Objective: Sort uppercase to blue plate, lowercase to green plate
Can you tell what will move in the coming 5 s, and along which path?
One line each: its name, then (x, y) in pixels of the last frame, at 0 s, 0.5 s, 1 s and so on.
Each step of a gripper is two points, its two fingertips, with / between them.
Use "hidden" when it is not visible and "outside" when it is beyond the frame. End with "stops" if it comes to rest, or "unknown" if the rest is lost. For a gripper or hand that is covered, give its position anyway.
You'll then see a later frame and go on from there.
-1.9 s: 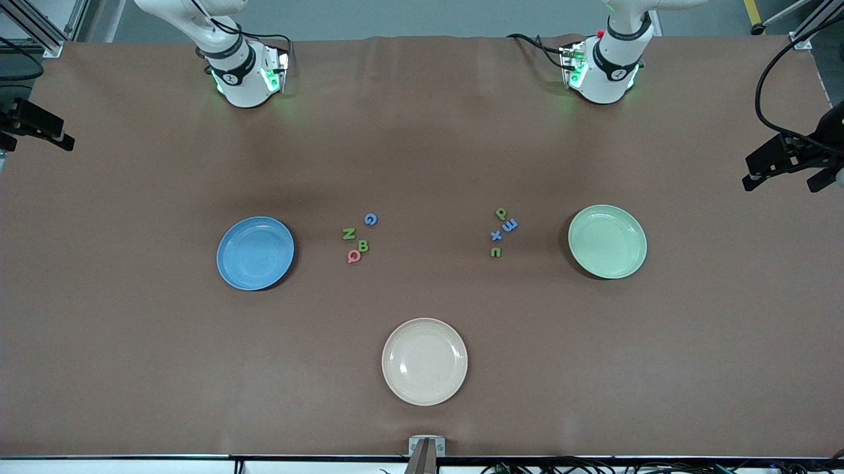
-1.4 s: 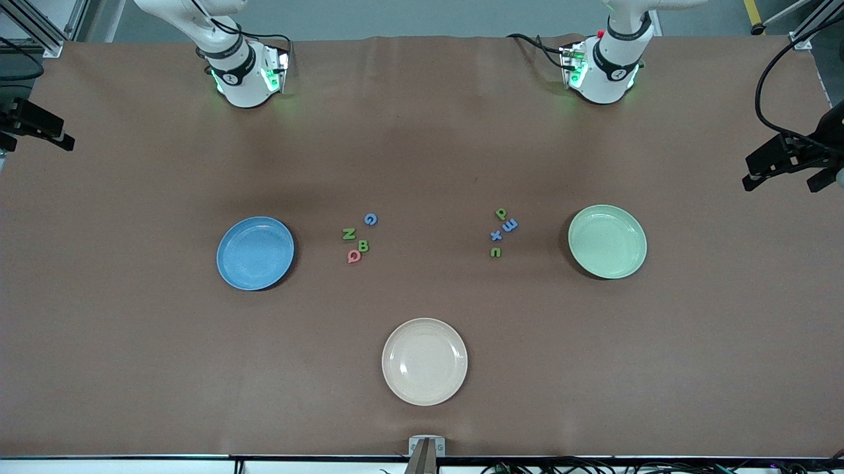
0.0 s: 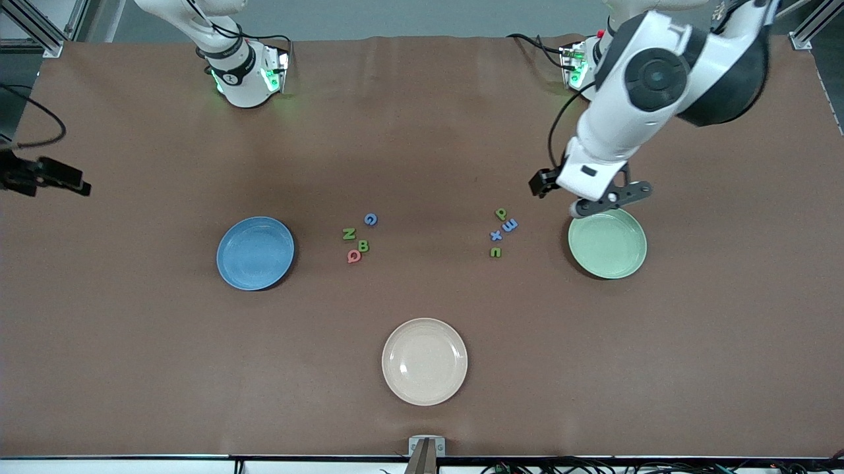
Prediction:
robot's left gripper: (540, 194)/(582, 182) (490, 205)/(524, 189) (484, 206)/(513, 188) (484, 214)/(511, 195) (484, 225)/(509, 206) (486, 226)/(509, 208) (489, 223)/(509, 207) (490, 222)/(506, 210) (490, 221)/(503, 211) stops
robot's right gripper: (38, 192)/(88, 192) (113, 227)/(154, 231) (238, 238)/(273, 248) (308, 245)/(339, 258) (330, 250)/(351, 260) (338, 252)/(359, 262) (340, 253)/(360, 263) (346, 253)/(361, 260) (346, 254)/(357, 260) (293, 256)/(306, 261) (238, 255)/(251, 258)

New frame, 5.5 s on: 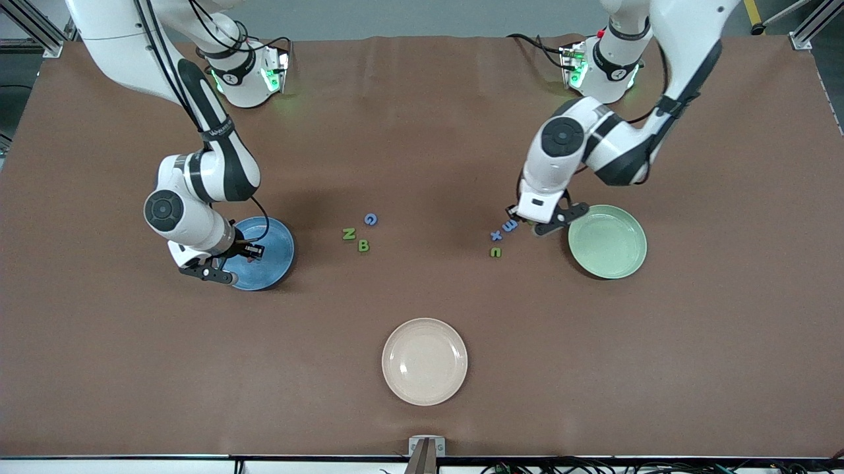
robot's left gripper: (521, 219)/(530, 214) (573, 227)/(583, 225) (590, 233)/(601, 233) (586, 229)/(596, 229) (581, 230)/(607, 230) (560, 235)/(596, 237) (540, 236)/(575, 234) (529, 238)/(560, 228) (516, 237)/(549, 229) (513, 229)/(546, 239) (503, 217)/(528, 240)
robot's right gripper: (245, 254)/(258, 257) (246, 254)/(258, 257) (242, 252)/(265, 257) (284, 241)/(317, 253) (322, 231)/(345, 256) (346, 228)/(355, 259) (344, 229)/(352, 258) (350, 221)/(357, 247) (348, 218)/(356, 243) (348, 222)/(355, 243) (350, 229)/(353, 240)

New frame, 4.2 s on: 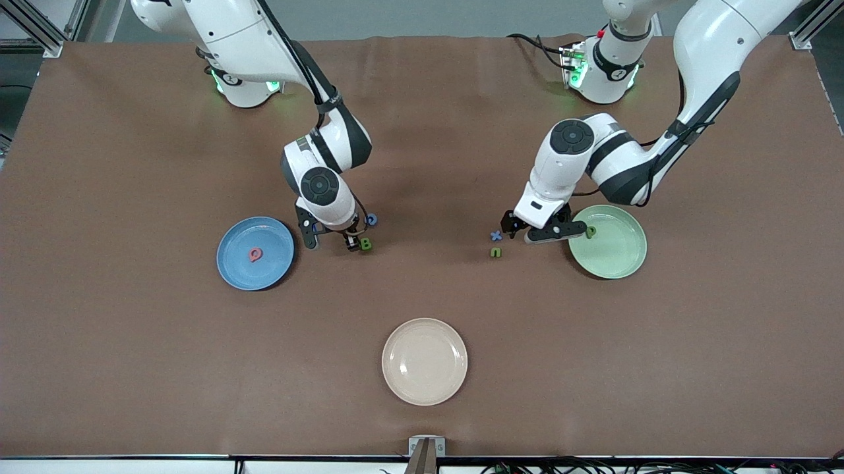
robot's left gripper: (512, 236)/(546, 231) (512, 225)/(542, 242) (497, 214)/(521, 238) (496, 217)/(517, 238) (499, 219)/(517, 238) (502, 222)/(516, 236) (504, 223)/(515, 235) (506, 226)/(513, 233) (517, 229)/(525, 235) (538, 233)/(548, 234) (583, 246)/(593, 244)
robot's right gripper: (348, 218)/(356, 242) (349, 226)/(355, 243) (347, 230)/(350, 240) (286, 237)/(292, 247) (259, 246)/(266, 255) (262, 246)/(273, 260) (259, 235)/(283, 258) (297, 230)/(329, 242) (343, 233)/(376, 235) (348, 238)/(380, 236) (355, 243)/(379, 241)

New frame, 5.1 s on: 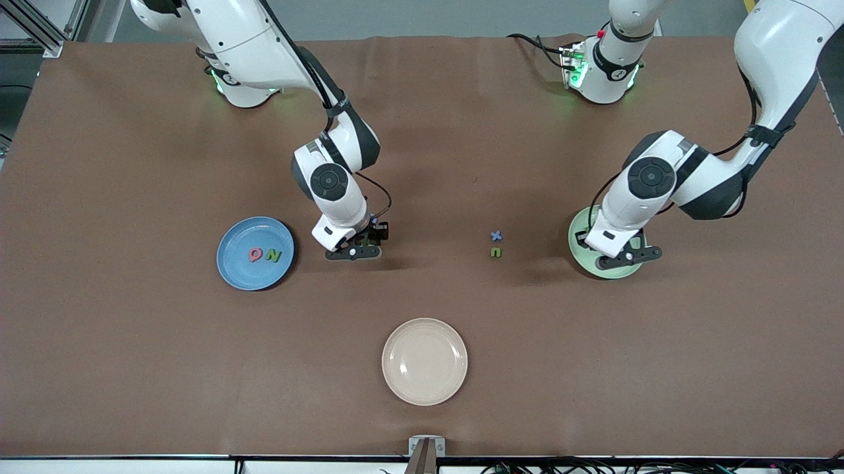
green letter B: (365, 244) hidden hidden hidden hidden hidden hidden (274, 236) stops
robot's left gripper: (591, 247)/(601, 245) (607, 246)/(617, 244) (616, 246)/(626, 244) (614, 245)/(624, 244) (605, 246)/(631, 245) (574, 246)/(610, 246) (519, 239)/(554, 236) (489, 241)/(523, 237) (481, 239)/(512, 236) (482, 238)/(504, 236) (486, 238)/(498, 237)
robot's right gripper: (355, 244)/(379, 242) (357, 244)/(374, 243) (351, 244)/(361, 243) (284, 243)/(295, 242) (267, 234)/(277, 233) (268, 231)/(278, 230) (258, 230)/(288, 227) (321, 211)/(355, 215) (351, 222)/(382, 227) (357, 223)/(386, 228) (360, 220)/(388, 224)

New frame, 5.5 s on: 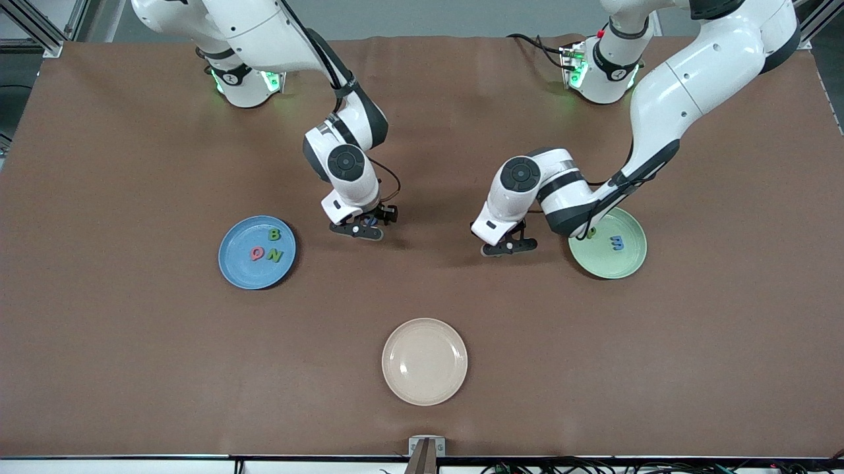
blue letter G: (371, 220) hidden hidden hidden hidden hidden hidden hidden (249, 237) stops
robot's left gripper: (488, 238)/(497, 237) (504, 233)/(514, 232) (542, 226)/(552, 226) (580, 221)/(590, 222) (602, 226)/(612, 226) (604, 227)/(614, 227) (600, 226)/(617, 228) (590, 231)/(625, 235) (541, 237)/(576, 238) (494, 245)/(529, 245) (478, 255)/(512, 256)
robot's right gripper: (361, 217)/(386, 221) (361, 216)/(373, 219) (308, 225)/(321, 227) (257, 238)/(270, 239) (234, 236)/(247, 237) (241, 234)/(253, 234) (241, 233)/(256, 234) (219, 233)/(256, 235) (202, 242)/(243, 244) (125, 238)/(170, 241) (71, 210)/(121, 215)

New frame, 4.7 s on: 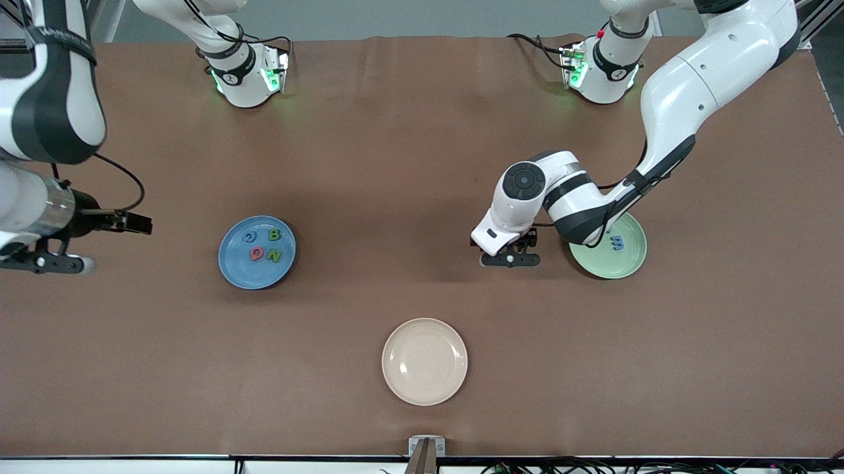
robot's left gripper: (483, 248)/(517, 248) (477, 256)/(510, 256) (481, 255)/(506, 255) (486, 256)/(505, 256) (490, 257)/(500, 257) (498, 255)/(507, 254) (548, 241)/(558, 242) (588, 245)/(598, 248) (593, 251)/(602, 253) (596, 253)/(606, 256) (595, 254)/(608, 257)
robot's right gripper: (102, 226)/(148, 229) (68, 208)/(118, 213) (65, 214)/(114, 219) (62, 215)/(112, 220) (71, 214)/(120, 218) (69, 211)/(118, 216) (59, 186)/(108, 190) (54, 161)/(104, 165) (51, 163)/(101, 167) (49, 165)/(101, 166) (39, 156)/(92, 156)

